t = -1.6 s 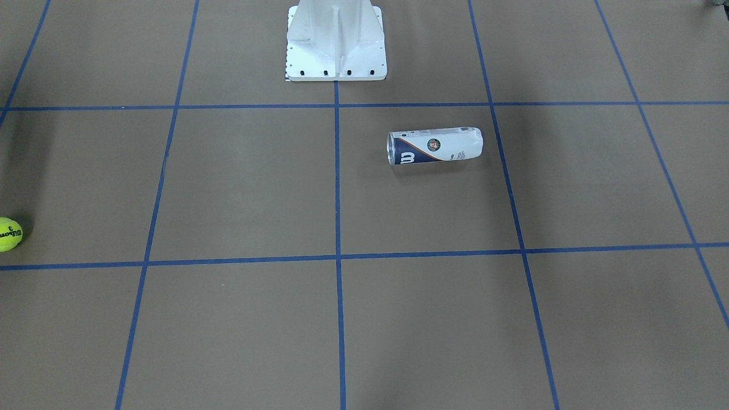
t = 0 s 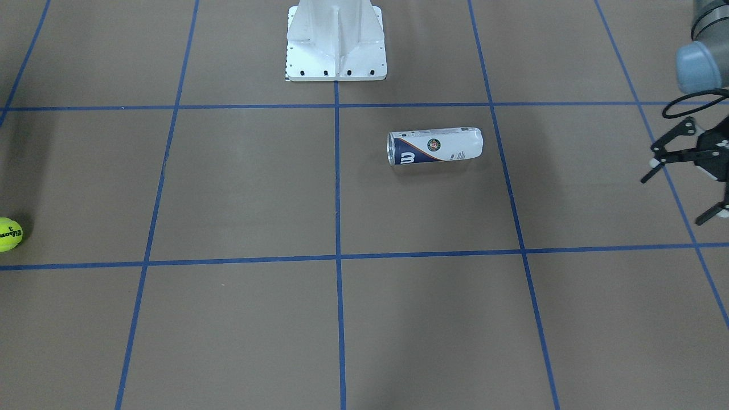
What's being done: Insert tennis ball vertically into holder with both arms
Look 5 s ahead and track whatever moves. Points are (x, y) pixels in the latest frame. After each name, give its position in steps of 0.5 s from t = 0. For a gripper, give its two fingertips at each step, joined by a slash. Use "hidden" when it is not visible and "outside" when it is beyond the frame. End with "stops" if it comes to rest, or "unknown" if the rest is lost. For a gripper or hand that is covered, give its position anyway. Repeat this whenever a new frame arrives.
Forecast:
robot's left gripper: (697, 220)/(646, 183) (561, 215)/(529, 173) (464, 190)/(445, 150) (437, 176)/(425, 137) (415, 167)/(408, 134) (407, 162)/(401, 131) (405, 160)/(400, 129) (402, 159)/(397, 128) (402, 160)/(397, 129) (401, 160)/(396, 130) (395, 163)/(391, 133)

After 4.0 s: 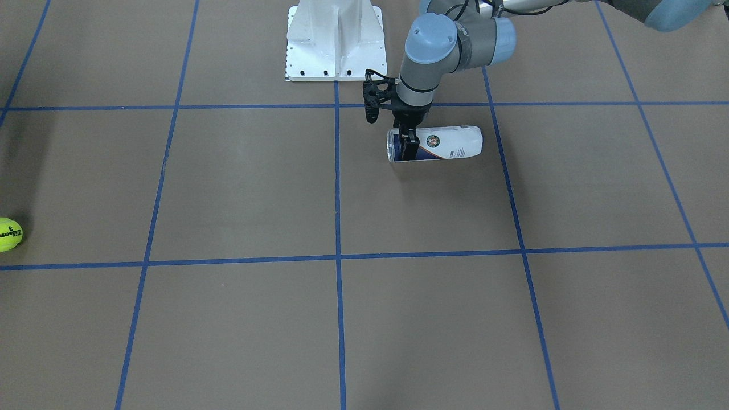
clear tennis ball can: (435, 143) (435, 142) (434, 141) (433, 140) (428, 137) (415, 120) (387, 112) (353, 114) (348, 136) (347, 161) (346, 184)
robot's left gripper: (402, 160)/(397, 129) (401, 160)/(396, 130) (395, 162)/(391, 132) (390, 165)/(386, 136) (385, 158)/(382, 132) (372, 134)/(368, 108) (345, 109)/(335, 80) (324, 113)/(311, 81) (321, 149)/(304, 114) (331, 176)/(312, 142) (338, 189)/(319, 157)

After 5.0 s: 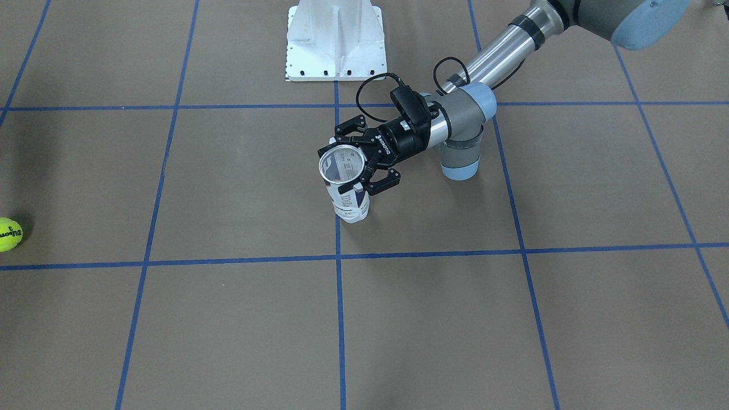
clear tennis ball can: (346, 184) (344, 183) (343, 181) (341, 179) (341, 177) (342, 174) (343, 172) stops
robot's left gripper: (338, 189)/(319, 157) (333, 185)/(315, 153) (331, 183)/(313, 151) (331, 182)/(314, 150) (333, 181)/(315, 148) (339, 183)/(322, 151) (336, 177)/(319, 144) (332, 171)/(315, 137) stops

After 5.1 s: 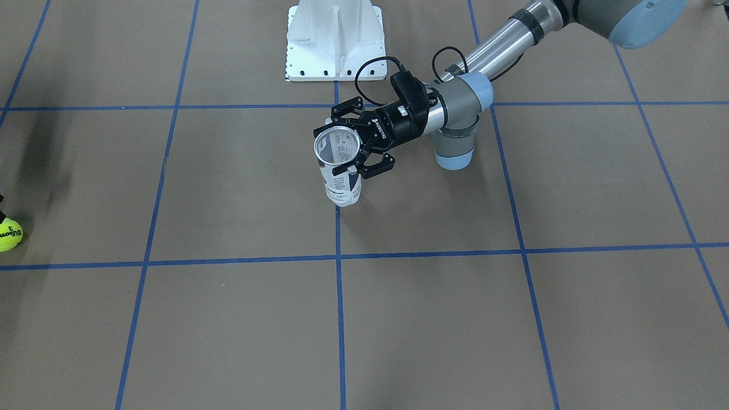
yellow tennis ball: (6, 235) (6, 235) (7, 234) (9, 232) (26, 222) (73, 197) (155, 162) (247, 131) (278, 124) (309, 117) (322, 115)
robot's right gripper: outside (4, 235)/outside (19, 239)/outside (19, 240)/outside (33, 236)/(1, 241) (76, 207)/(42, 211) (168, 170)/(136, 170) (270, 136)/(235, 133) (321, 120)/(286, 117) (336, 120)/(301, 117) (339, 125)/(305, 120)

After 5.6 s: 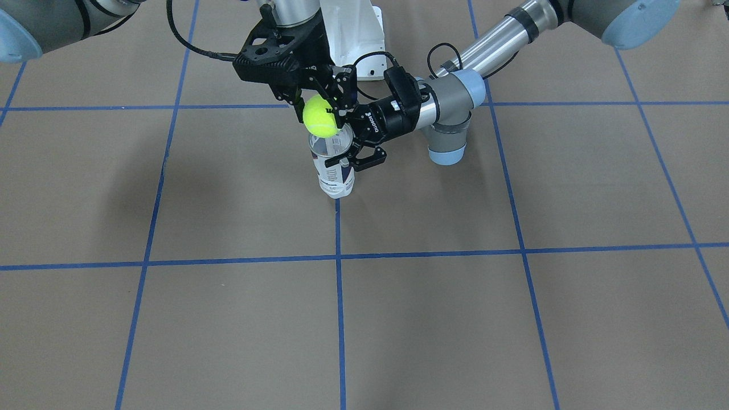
yellow tennis ball: (325, 116) (330, 133) (330, 136) (332, 133) (335, 132) (337, 136) (338, 142) (338, 148) (338, 155) (340, 167) (341, 173)
robot's left gripper: (324, 162)/(308, 128) (324, 162)/(309, 129) (324, 162)/(308, 128) (325, 158)/(310, 124) (328, 158)/(313, 124) (332, 164)/(317, 131) (332, 163)/(316, 127) (335, 162)/(317, 123) (337, 162)/(318, 122) (347, 161)/(328, 122) (348, 159)/(330, 119)
robot's right gripper: (340, 125)/(306, 121) (346, 126)/(301, 120) (348, 122)/(300, 117) (340, 125)/(290, 121) (330, 126)/(279, 123) (325, 128)/(274, 124) (300, 136)/(249, 133) (270, 147)/(217, 144) (247, 155)/(192, 153) (218, 166)/(161, 164) (200, 174)/(143, 172)

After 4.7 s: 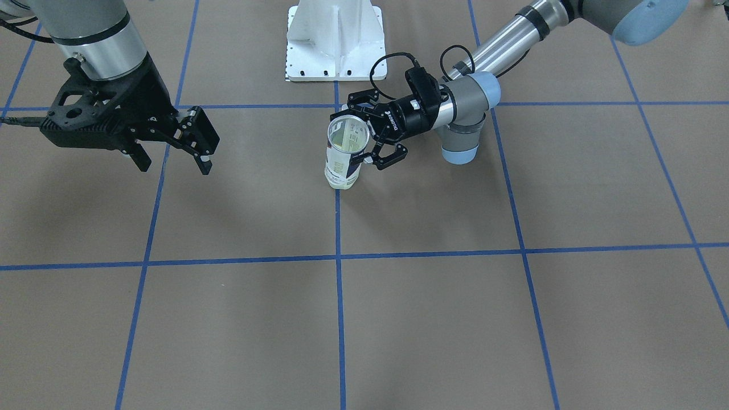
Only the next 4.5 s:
robot's right gripper: (206, 171)/(149, 169) (197, 175)/(140, 172) (157, 188)/(96, 188) (74, 235)/(11, 239) (3, 300)/outside outside outside outside outside outside

